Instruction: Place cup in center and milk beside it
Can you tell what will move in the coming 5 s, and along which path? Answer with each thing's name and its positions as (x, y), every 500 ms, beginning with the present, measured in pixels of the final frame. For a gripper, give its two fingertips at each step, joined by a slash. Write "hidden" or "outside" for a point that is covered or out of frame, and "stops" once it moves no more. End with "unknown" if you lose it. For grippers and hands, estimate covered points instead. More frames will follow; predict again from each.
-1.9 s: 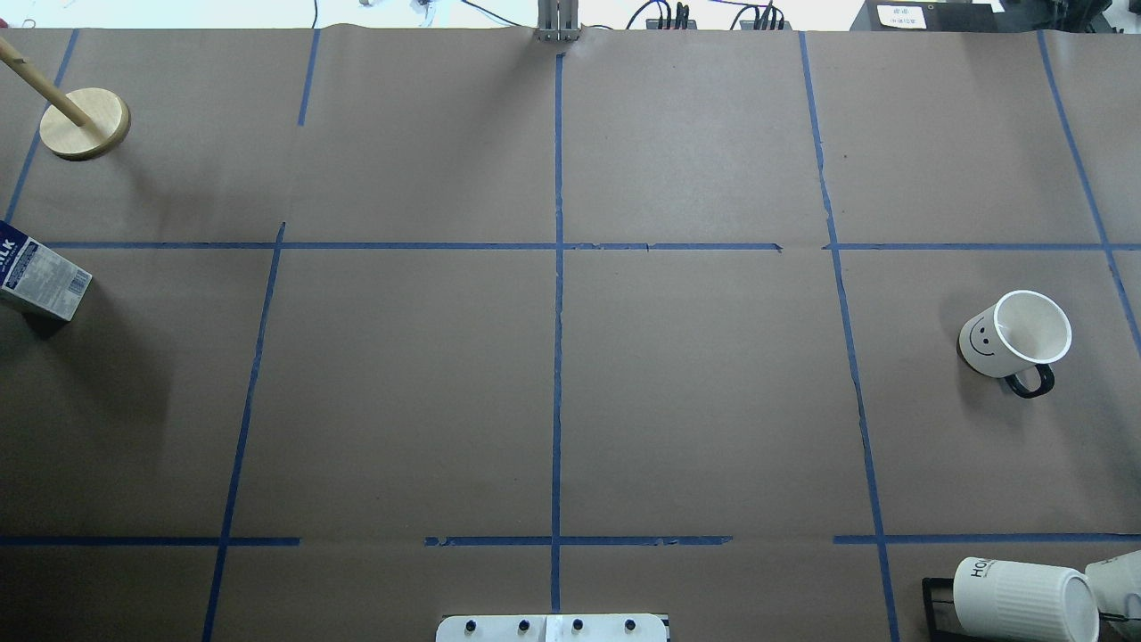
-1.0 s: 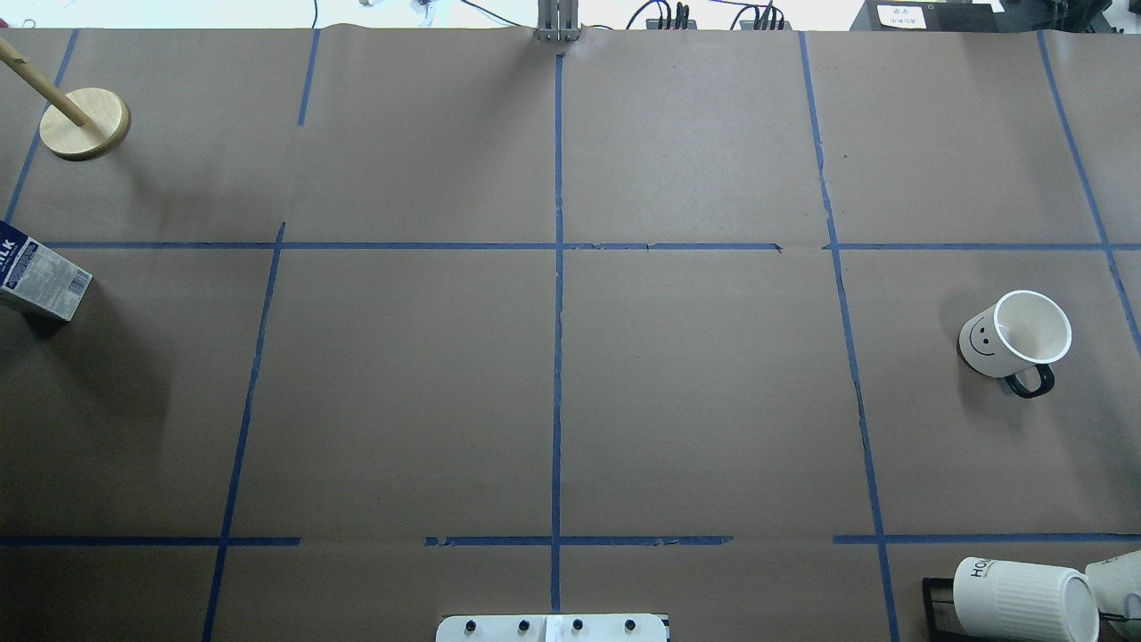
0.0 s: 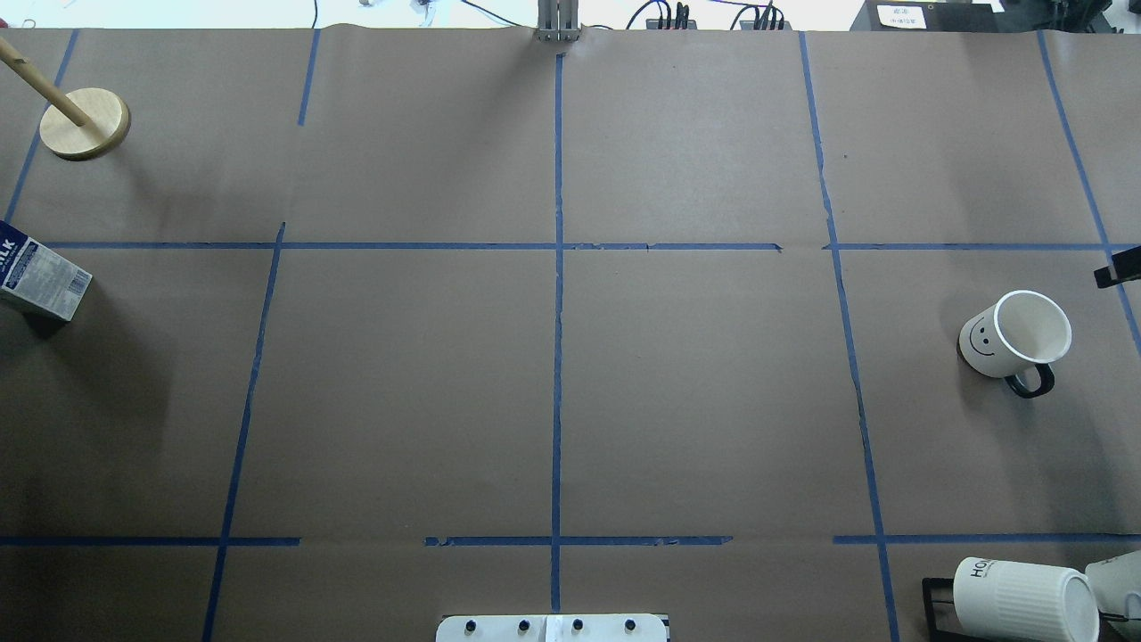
white mug with black handle: (1014, 339) (1014, 339) (1014, 339) (1014, 339) (1013, 339) (1010, 339) (949, 315) (867, 282) (804, 257) (658, 252) (602, 266)
robot's right gripper: (1102, 284)/outside (1061, 310)/(1126, 303) (1038, 332)/(1101, 322) (1021, 335)/(1083, 325) (1012, 337)/(1070, 326) (1028, 334)/(1039, 332) (1027, 329)/(1030, 329) (953, 281)/(956, 281) (789, 265)/(792, 266) (670, 266)/(674, 267) (634, 281)/(637, 282)

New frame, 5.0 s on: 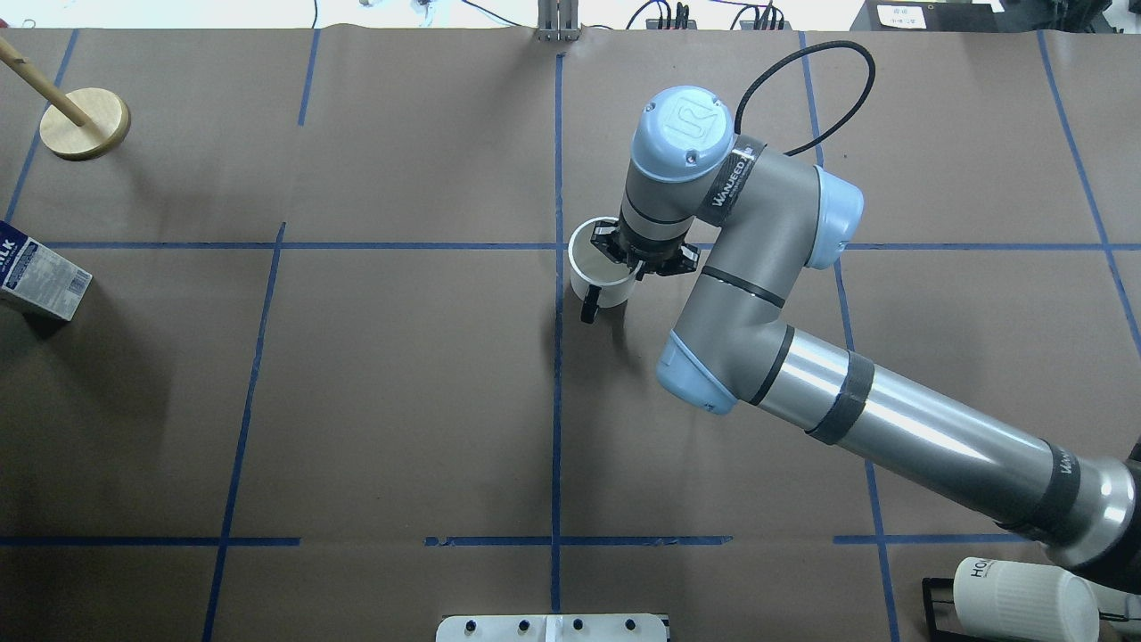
robot's right gripper: (634, 281)/(637, 282) (623, 284)/(626, 285) (606, 277)/(638, 286) (616, 237)/(687, 247) (758, 169)/(835, 167) (920, 159)/(995, 145) (1000, 169)/(1072, 153) stops

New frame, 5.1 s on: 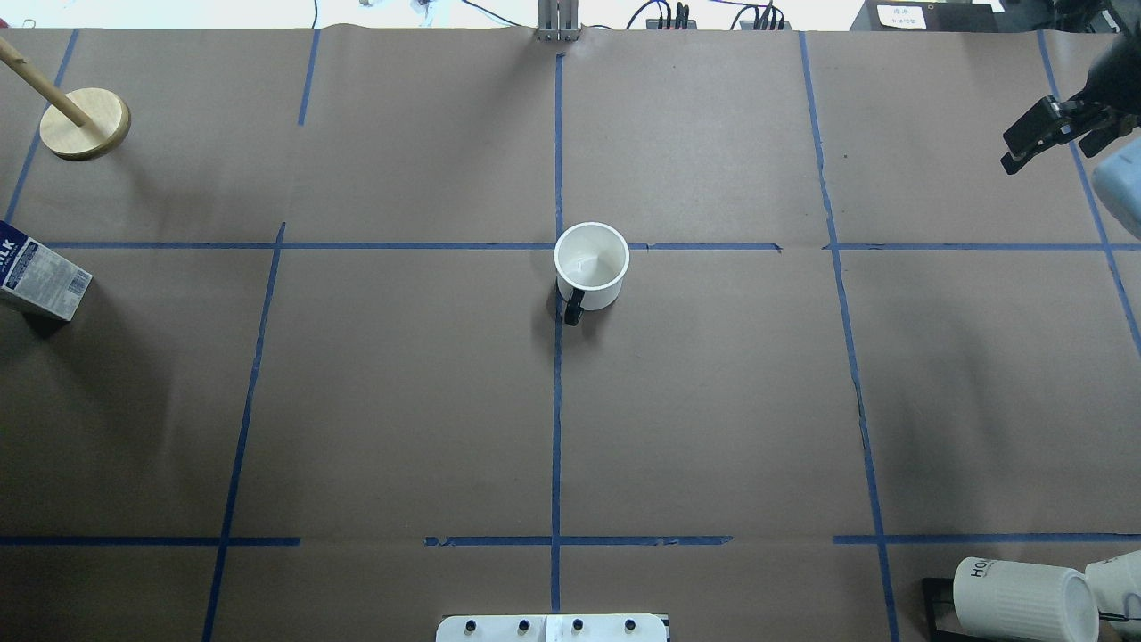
blue and white milk carton: (32, 273) (32, 273) (33, 271) (34, 270) (40, 248) (91, 199) (254, 196) (420, 214) (490, 229) (499, 239) (508, 249)
robot's left gripper: outside outside outside/(1, 257) outside outside/(6, 242) (31, 185)/(59, 187) (225, 191)/(254, 190) (404, 200)/(434, 197) (484, 225)/(514, 224) (494, 242)/(525, 242) (479, 242)/(533, 241)

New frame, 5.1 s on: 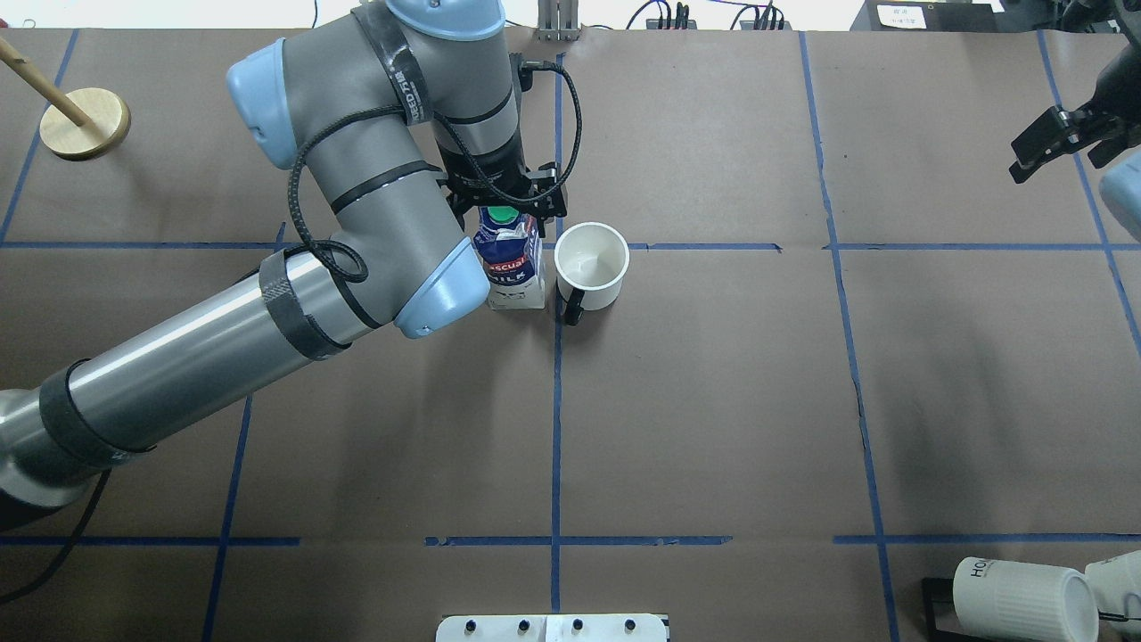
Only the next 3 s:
robot's left gripper: (475, 238)/(538, 238) (446, 217)/(524, 218) (232, 178)/(307, 195) outside/(57, 179) outside outside outside
robot's right gripper: (1014, 183)/(1086, 169) (1013, 184)/(1086, 169) (1041, 186)/(1112, 171) (1136, 202)/outside outside outside outside

